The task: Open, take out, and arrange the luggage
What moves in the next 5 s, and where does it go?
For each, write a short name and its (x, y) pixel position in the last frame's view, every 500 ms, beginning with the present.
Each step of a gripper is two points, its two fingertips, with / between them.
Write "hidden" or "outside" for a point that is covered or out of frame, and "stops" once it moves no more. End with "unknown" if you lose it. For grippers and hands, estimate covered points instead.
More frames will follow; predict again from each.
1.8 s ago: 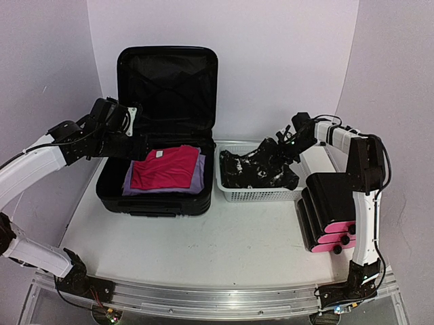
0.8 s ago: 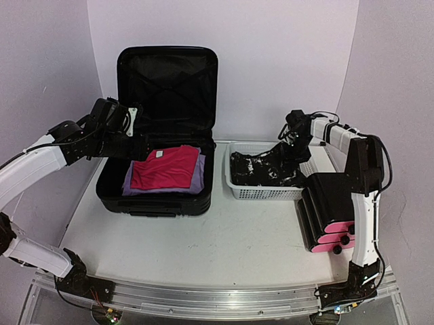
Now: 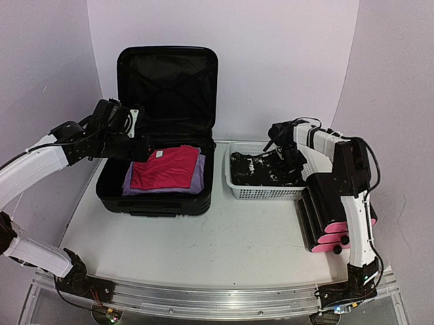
robot's left gripper: (137, 148)/(153, 150) (136, 150)/(151, 151) (137, 150)/(152, 151) (142, 157)/(158, 159) (174, 163)/(192, 168) (179, 171)/(196, 181) (178, 176)/(188, 184) (177, 174)/(179, 175) (175, 170)/(177, 171) (175, 170)/(177, 171) (177, 173)/(178, 174)
robot's right gripper: (292, 177)/(296, 174) (276, 176)/(283, 172) (274, 148)/(285, 145) (281, 164)/(291, 160) (261, 152)/(283, 153) (241, 165)/(263, 170) (231, 153)/(251, 163) (218, 152)/(234, 167) (193, 146)/(206, 163) (180, 154)/(190, 170) (184, 157)/(186, 161)

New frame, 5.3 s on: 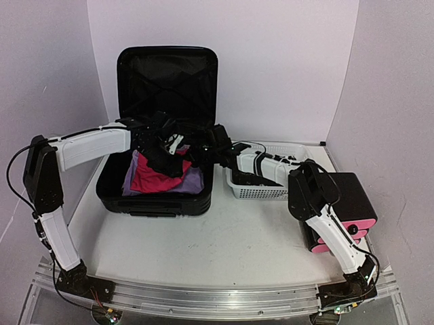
red folded shirt: (160, 170) (172, 173) (200, 169) (237, 160) (254, 164) (264, 168) (266, 170) stops
robot's left gripper: (174, 173)/(181, 176) (161, 163)/(173, 166) (160, 167)/(171, 170) (161, 167)/(172, 170) (161, 167)/(172, 170) (162, 167)/(173, 169) (163, 169)/(175, 171) (185, 166)/(202, 172) (190, 179)/(203, 185) (185, 182)/(201, 191) (189, 187)/(193, 189)
robot's right gripper: (184, 158)/(184, 159) (187, 154)/(188, 155) (214, 148)/(215, 148) (252, 143)/(253, 144) (268, 149)/(269, 150) (280, 158)/(281, 158) (294, 157)/(310, 157) (275, 151)/(294, 156) (266, 160)/(284, 167) (258, 162)/(277, 168) (241, 151)/(258, 162)

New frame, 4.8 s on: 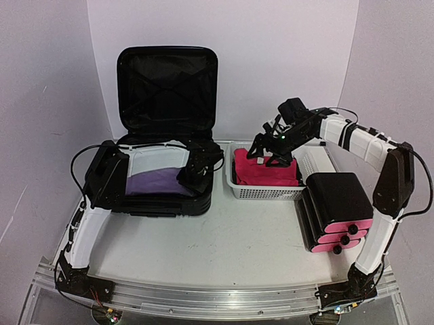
purple folded shirt: (165, 172) (165, 171) (165, 172) (165, 172) (165, 172) (165, 172) (164, 171) (162, 170) (161, 168) (158, 167) (157, 166)
robot's left gripper: (188, 187)/(196, 191) (187, 182)/(187, 182) (184, 177)/(196, 180) (195, 185)/(206, 190) (187, 175)/(192, 188) (194, 186)/(192, 201) (197, 187)/(197, 193) (194, 177)/(195, 178) (189, 166)/(190, 166) (186, 158)/(186, 159) (185, 155)/(186, 155)
robot's right gripper: (248, 157)/(267, 165) (230, 140)/(243, 154) (217, 135)/(228, 150) (222, 143)/(234, 156) (224, 151)/(238, 162) (225, 150)/(238, 161) (225, 151)/(237, 162) (220, 137)/(232, 151) (214, 131)/(225, 147) (200, 139)/(211, 161) (195, 142)/(199, 167)

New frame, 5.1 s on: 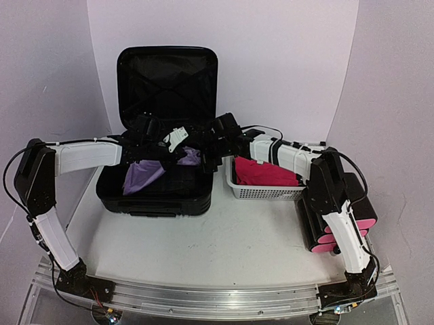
purple folded shirt: (157, 166) (156, 166) (155, 165) (155, 165) (160, 169) (164, 169) (180, 165) (218, 162) (240, 159) (264, 164) (266, 166)
robot's left gripper: (185, 154)/(185, 154) (185, 150)/(185, 151) (183, 150)/(183, 150) (182, 153)/(182, 153) (181, 159)/(187, 166) (168, 152)/(176, 159) (164, 156)/(172, 161) (165, 158)/(173, 164) stops
robot's right gripper: (193, 143)/(197, 168) (191, 146)/(192, 167) (193, 148)/(192, 160) (193, 149)/(193, 150) (192, 150)/(193, 151) (192, 149)/(193, 149) (203, 138)/(204, 138) (246, 135)/(247, 136) (270, 139)/(271, 140) (288, 143)/(289, 143) (291, 148)/(292, 148)

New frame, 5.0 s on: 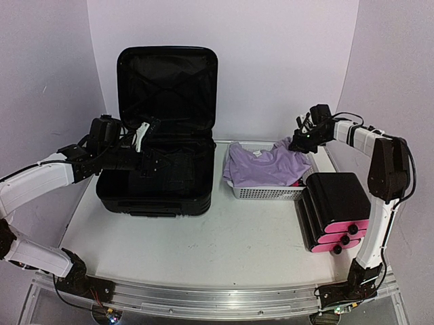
robot's left gripper: (165, 159)/(173, 163) (163, 157)/(171, 162) (162, 157)/(170, 162) (163, 164)/(173, 166) (161, 165)/(172, 166) (156, 167)/(169, 168) (159, 172)/(175, 172) (173, 167)/(193, 175) (175, 167)/(196, 180) (175, 172)/(188, 179) (177, 169)/(182, 171)
robot's right gripper: (291, 148)/(292, 148) (295, 155)/(296, 155) (298, 154)/(310, 156) (263, 144)/(271, 147) (238, 171)/(238, 171) (238, 184)/(239, 185) (244, 156)/(265, 161) (259, 163)/(282, 164) (260, 167)/(282, 168) (259, 167)/(281, 168) (247, 159)/(269, 166)

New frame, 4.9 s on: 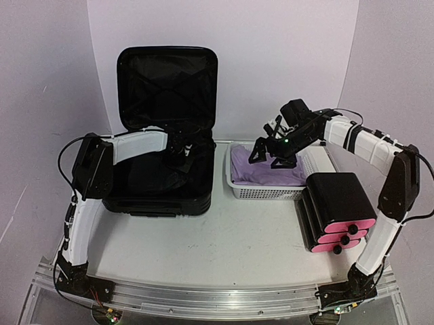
dark folded jeans: (161, 171) (159, 167) (164, 168) (165, 169) (173, 169) (190, 165) (210, 160) (242, 149) (260, 156) (266, 160) (271, 164)
robot's left gripper: (177, 170)/(182, 172) (171, 158)/(176, 159) (178, 163)/(183, 164) (179, 165)/(184, 166) (157, 150)/(173, 153) (137, 139)/(156, 143) (138, 140)/(156, 143) (140, 140)/(158, 143) (141, 142)/(159, 144) (145, 145)/(163, 148) (147, 147)/(164, 150)
robot's right gripper: (250, 161)/(272, 167) (224, 140)/(243, 156) (190, 144)/(205, 163) (180, 153)/(191, 170) (182, 160)/(186, 165) (184, 150)/(189, 154) (215, 134)/(218, 138) (251, 124)/(253, 129) (272, 134)/(274, 139) (279, 144)/(281, 149) (285, 151)/(295, 158)

